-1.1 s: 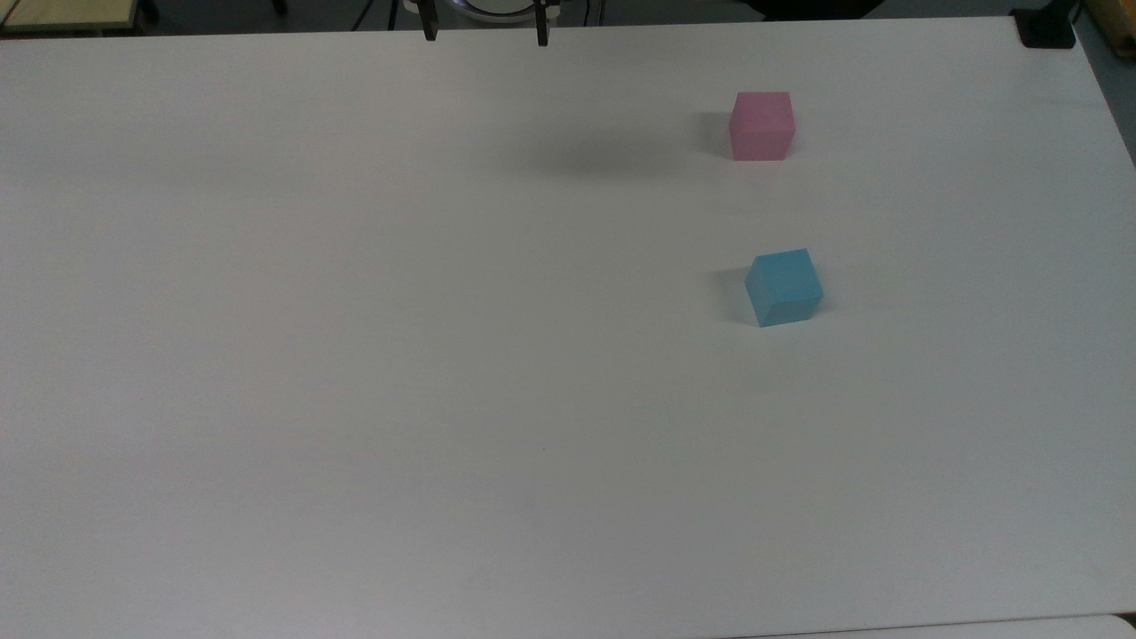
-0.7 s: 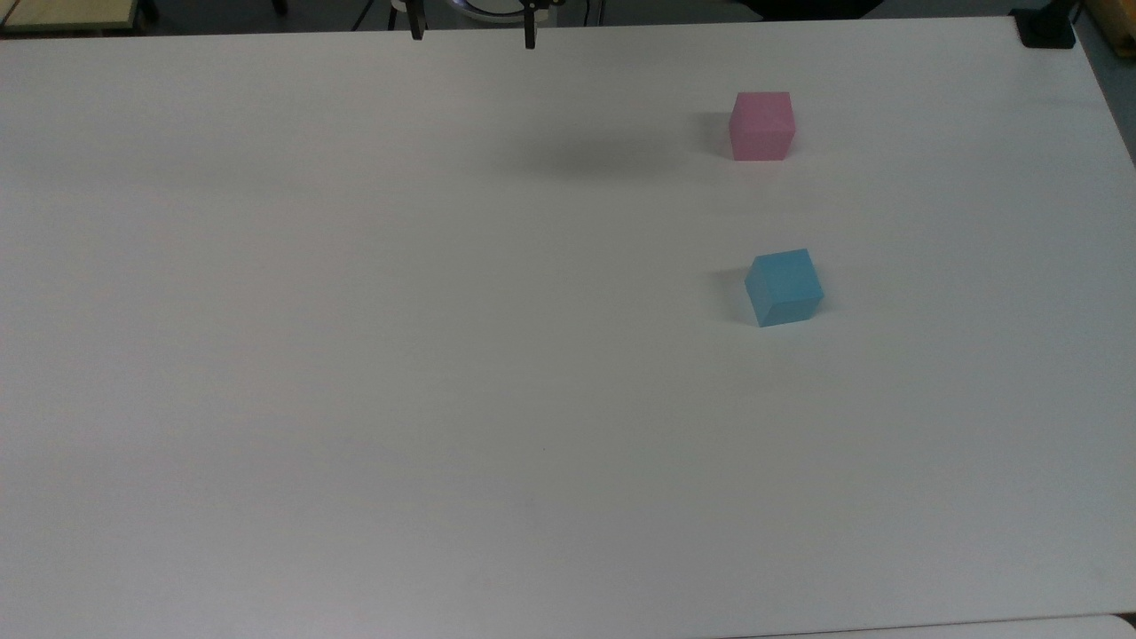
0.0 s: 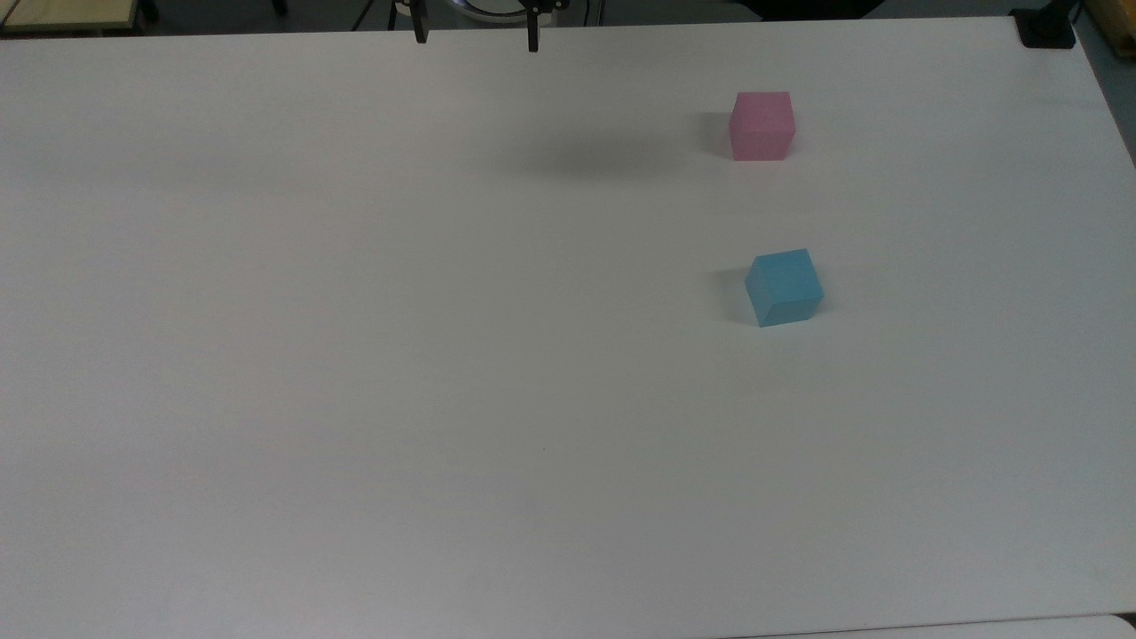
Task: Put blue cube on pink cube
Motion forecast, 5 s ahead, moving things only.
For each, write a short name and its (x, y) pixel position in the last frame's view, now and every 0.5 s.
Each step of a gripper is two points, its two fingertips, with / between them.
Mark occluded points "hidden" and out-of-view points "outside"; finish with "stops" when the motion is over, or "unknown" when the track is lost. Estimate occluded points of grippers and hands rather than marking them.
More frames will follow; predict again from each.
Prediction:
gripper: (428, 38)/(527, 47) (431, 39)/(530, 47) (436, 39)/(535, 47) (437, 41)/(536, 48) (444, 42)/(542, 48) (474, 40)/(570, 43) (559, 39)/(653, 35) (666, 107)/(757, 108) (705, 195)/(790, 200) (735, 227)/(813, 230) (738, 249)/(812, 254)

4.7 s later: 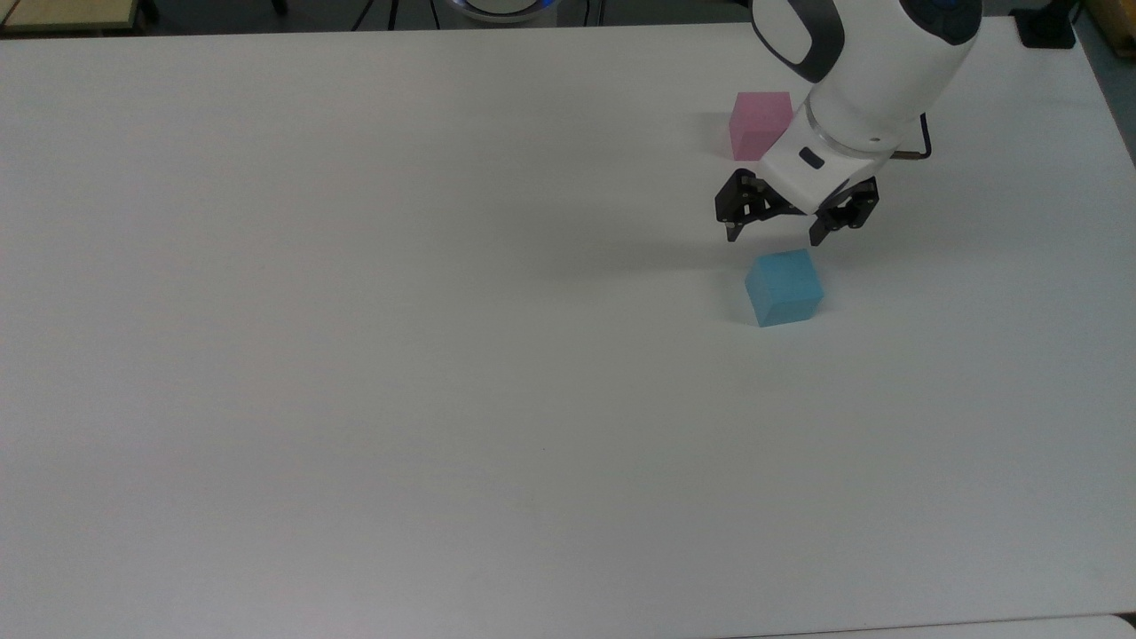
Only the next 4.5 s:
blue cube: (785, 288) (786, 288) (797, 283) (809, 301) (809, 308) stops
gripper: (738, 232)/(814, 237) (741, 256)/(816, 261) (761, 256)/(833, 258) (778, 268)/(804, 268) (793, 270)/(794, 270) (796, 270)/(797, 270) (686, 181)/(752, 197) (538, 71)/(628, 107) outside outside

